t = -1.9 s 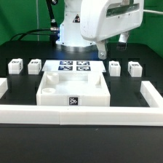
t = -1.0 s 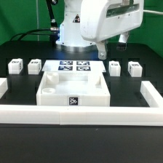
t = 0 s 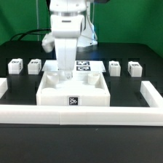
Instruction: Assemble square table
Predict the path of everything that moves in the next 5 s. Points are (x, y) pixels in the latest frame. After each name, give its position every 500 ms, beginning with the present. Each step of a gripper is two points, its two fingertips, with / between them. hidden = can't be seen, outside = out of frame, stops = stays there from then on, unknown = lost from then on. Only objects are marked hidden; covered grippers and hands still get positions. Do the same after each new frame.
white square tabletop: (73, 89) (73, 89) (74, 89) (70, 90) (73, 91) (100, 94) (115, 96) stops
gripper: (68, 79)/(69, 69) (65, 85)/(67, 76) (65, 82)/(66, 79) (65, 81)/(65, 80) (66, 81)/(66, 80) (91, 85)/(91, 84) (102, 87)/(102, 86) (101, 87)/(101, 86) (101, 92)/(100, 82) (101, 92)/(100, 82) (99, 85)/(101, 75)

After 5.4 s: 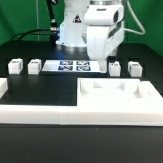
white tagged table leg: (135, 69) (135, 69) (135, 69) (135, 69) (135, 69) (135, 69) (135, 69) (136, 69) (137, 69) (138, 66) (137, 54)
gripper: (107, 69)/(115, 62) (117, 68)/(134, 63) (127, 65)/(149, 62) (128, 64)/(150, 62) (131, 64)/(152, 63) (129, 63)/(150, 63) (130, 66)/(150, 66) (129, 68)/(149, 68) (135, 68)/(143, 68) (135, 68)/(143, 68) (132, 43)/(142, 42)

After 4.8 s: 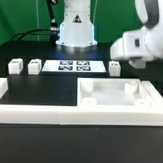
white tagged table leg: (137, 61) (138, 44) (145, 34) (150, 30) (154, 39) (153, 48) (141, 69) (146, 77) (146, 82) (146, 88) (145, 89)
gripper: (134, 59)/(143, 59) (134, 43)/(144, 42) (140, 31)/(151, 30) (145, 25)/(156, 24) (152, 35)/outside (150, 37)/outside (130, 62)/(143, 61) (139, 71)/(151, 69) (138, 76)/(150, 74) (137, 83)/(149, 80) (137, 83)/(149, 81)

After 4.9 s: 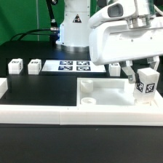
gripper: (137, 83)/(149, 81) (130, 84)/(155, 80) (130, 84)/(155, 80) (127, 68)/(155, 62) (131, 72)/(160, 64) (133, 77)/(162, 69) (129, 87)/(158, 79) (133, 86)/(150, 82) (136, 85)/(150, 83) (141, 84)/(155, 86) (151, 83)/(158, 89)

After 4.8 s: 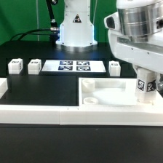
gripper: (146, 84)/(156, 88) (152, 83)/(159, 89) (141, 81)/outside (132, 85)/outside (131, 90)/(161, 84) (138, 89)/(158, 85) (138, 89)/(152, 88) (139, 89)/(150, 91) (144, 88)/(148, 93) (138, 83)/(154, 90) (123, 76)/(155, 77)

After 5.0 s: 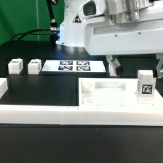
gripper: (123, 76)/(155, 77) (133, 75)/outside (129, 86)/(160, 82) (128, 88)/(159, 85) (137, 87)/(151, 87) (139, 87)/(153, 89) (142, 86)/(150, 90) (145, 86)/(150, 91) (152, 87)/(147, 92) (152, 87)/(148, 92) (153, 79)/(159, 90)

